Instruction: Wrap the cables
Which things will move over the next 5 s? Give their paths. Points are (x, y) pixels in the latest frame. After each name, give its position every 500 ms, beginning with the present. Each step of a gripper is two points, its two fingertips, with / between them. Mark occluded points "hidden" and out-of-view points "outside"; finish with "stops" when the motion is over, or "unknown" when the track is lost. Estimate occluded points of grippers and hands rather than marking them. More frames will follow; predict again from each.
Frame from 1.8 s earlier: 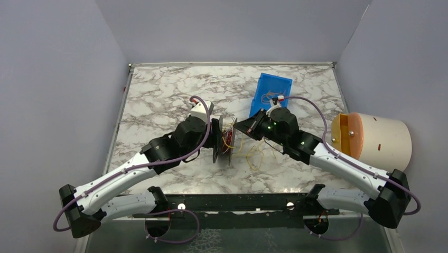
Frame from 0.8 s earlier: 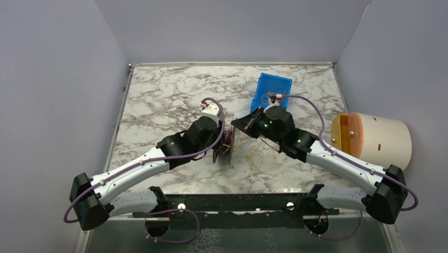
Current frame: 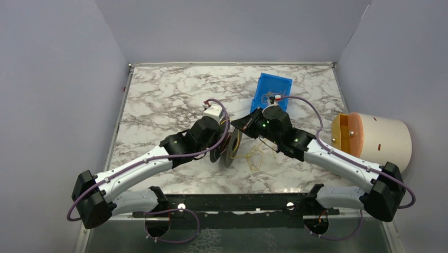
black cable spool: (225, 143) (223, 145) (220, 146) (217, 142) (213, 135) (210, 133) stops
thin yellow cable: (248, 152) (246, 152) (245, 148) (244, 144) (242, 138) (236, 137) (230, 134) (229, 134) (232, 138) (232, 135) (229, 133)
robot's left gripper: (218, 135)/(219, 135) (217, 136)/(217, 136) (216, 137)/(216, 137) (211, 135)/(211, 135) (205, 126)/(205, 126) (202, 125)/(202, 125) (199, 125)/(199, 125) (198, 126)/(198, 126) (198, 126)/(198, 126) (198, 123)/(198, 123) (198, 130)/(198, 130)
robot's right gripper: (233, 123)/(233, 123) (237, 123)/(237, 123) (246, 125)/(247, 126) (255, 130)/(258, 131) (252, 137)/(258, 137) (242, 147)/(254, 142) (235, 150)/(245, 140) (232, 152)/(239, 140) (233, 144)/(233, 143) (241, 135)/(241, 135) (252, 130)/(252, 130)

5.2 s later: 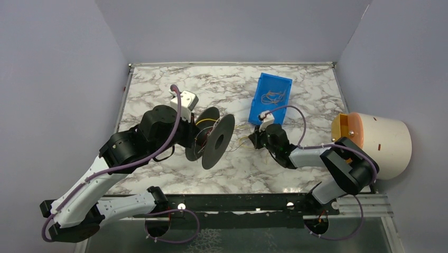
black cable spool: (210, 138) (210, 126) (209, 116) (210, 124) (210, 131) (212, 138) (215, 140) (218, 143) (215, 147) (211, 133) (211, 129)
thin yellow cable: (227, 133) (224, 135) (221, 137) (223, 143) (226, 149) (230, 154) (237, 152) (244, 150) (244, 152) (234, 142) (232, 139)
robot's left gripper: (199, 129)/(199, 129) (198, 119)/(198, 119) (197, 112)/(197, 112) (197, 113)/(197, 113) (197, 122)/(197, 122) (203, 131)/(203, 131) (208, 137)/(208, 137) (211, 136)/(211, 136) (206, 137)/(206, 137) (200, 125)/(200, 125) (199, 122)/(199, 122)
robot's right gripper: (250, 135)/(250, 135) (239, 148)/(239, 148) (230, 162)/(230, 162) (222, 170)/(222, 170) (218, 155)/(218, 155) (226, 138)/(226, 138) (237, 127)/(237, 127) (249, 124)/(251, 123) (254, 126)/(257, 124) (250, 137)/(255, 134) (257, 144)/(264, 142)

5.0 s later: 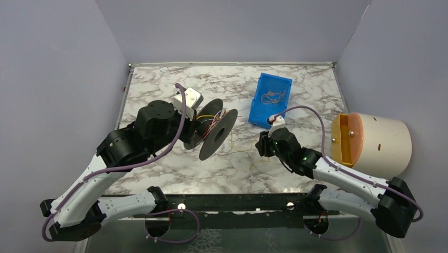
black cable spool: (211, 129) (210, 130) (210, 130) (211, 130) (211, 130) (211, 128) (215, 117) (217, 104) (215, 104) (209, 117) (210, 129)
thin yellow cable: (232, 139) (233, 139) (234, 139) (233, 138) (232, 136) (230, 135) (229, 131) (227, 140) (226, 159) (223, 171) (230, 160)
robot's left gripper: (199, 122)/(199, 122) (199, 122)/(199, 122) (199, 122)/(199, 122) (200, 122)/(200, 122) (200, 122)/(200, 122) (201, 122)/(201, 122) (203, 110)/(203, 110) (205, 100)/(205, 100) (205, 101)/(205, 101) (202, 112)/(202, 112) (204, 121)/(204, 121)
robot's right gripper: (257, 144)/(264, 142) (257, 145)/(265, 143) (251, 144)/(259, 141) (245, 140)/(253, 137) (242, 140)/(249, 137) (244, 138)/(244, 138) (246, 152)/(246, 152) (236, 170)/(236, 170) (223, 185)/(223, 185) (219, 185)/(219, 185) (233, 156)/(233, 156)

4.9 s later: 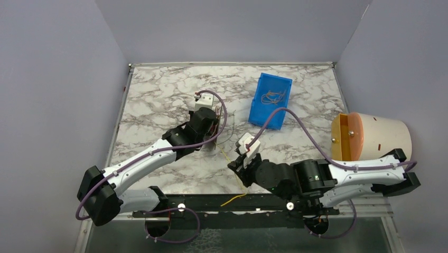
black cable spool: (209, 128) (218, 135) (218, 143) (219, 149) (218, 142) (222, 134) (221, 126) (221, 123) (221, 126) stops
thin yellow cable: (230, 164) (230, 138) (226, 132) (225, 138) (229, 140) (225, 130) (223, 126) (221, 122) (223, 126) stops
robot's left gripper: (204, 120)/(204, 120) (211, 126)/(211, 126) (211, 136)/(211, 136) (212, 142)/(212, 142) (209, 134)/(209, 134) (210, 127)/(210, 127) (207, 117)/(207, 117) (207, 115)/(207, 115) (209, 117)/(209, 117) stops
robot's right gripper: (231, 163)/(231, 163) (239, 121)/(239, 121) (245, 102)/(245, 102) (247, 121)/(247, 121) (246, 135)/(246, 135) (243, 138)/(245, 137) (247, 137)/(251, 134) (253, 132)/(260, 128) (248, 139)/(256, 135) (246, 141)/(250, 139) (247, 143)/(250, 141)

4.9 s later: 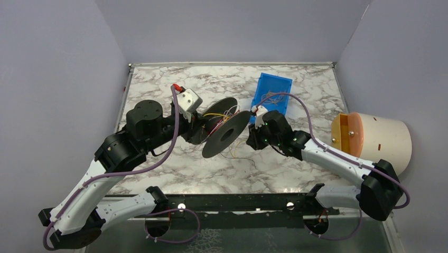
black cable spool: (221, 127) (221, 128) (214, 112) (218, 104) (219, 106) (218, 117) (219, 127) (220, 134) (220, 143) (219, 148) (217, 150)
thin yellow cable: (223, 127) (221, 125) (221, 122) (221, 119) (219, 121) (220, 126) (221, 129) (222, 131) (221, 138) (219, 143) (215, 145)
robot's left gripper: (208, 118)/(208, 118) (208, 118)/(208, 118) (201, 105)/(201, 105) (204, 99)/(204, 99) (207, 101)/(207, 101) (208, 114)/(208, 114) (209, 121)/(209, 121) (211, 126)/(211, 126) (211, 136)/(211, 136) (210, 142)/(210, 142) (205, 142)/(205, 142)
robot's right gripper: (247, 142)/(250, 140) (249, 144)/(249, 144) (252, 154)/(252, 154) (243, 166)/(243, 166) (237, 166)/(237, 166) (231, 157)/(231, 157) (228, 138)/(228, 138) (230, 121)/(230, 121) (236, 111)/(236, 111) (252, 126)/(252, 126) (246, 144)/(246, 144)

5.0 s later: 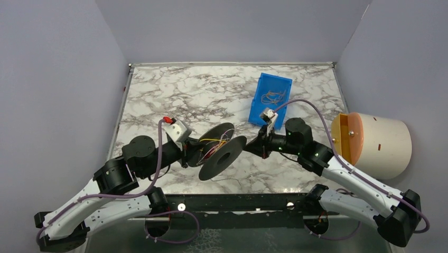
black cable spool: (217, 151) (223, 154) (233, 154) (235, 148) (235, 144) (232, 147) (231, 152) (231, 152) (232, 152) (222, 140) (213, 124)
thin yellow cable: (215, 145) (218, 146) (227, 143) (229, 136) (227, 130) (225, 135) (225, 139) (225, 139) (226, 140) (217, 129) (210, 119)
robot's left gripper: (205, 143)/(205, 143) (208, 143)/(208, 143) (219, 138)/(219, 138) (226, 128)/(226, 128) (224, 124)/(224, 124) (222, 128)/(222, 128) (223, 134)/(223, 134) (226, 135)/(226, 135) (225, 132)/(225, 132) (213, 121)/(213, 121) (201, 106)/(201, 106)
robot's right gripper: (245, 147)/(245, 147) (244, 157)/(244, 157) (242, 161)/(242, 161) (240, 158)/(240, 158) (240, 149)/(240, 149) (239, 147)/(239, 147) (239, 153)/(239, 153) (242, 159)/(242, 159) (243, 159)/(243, 157) (248, 154)/(249, 150) (254, 149)/(257, 147)

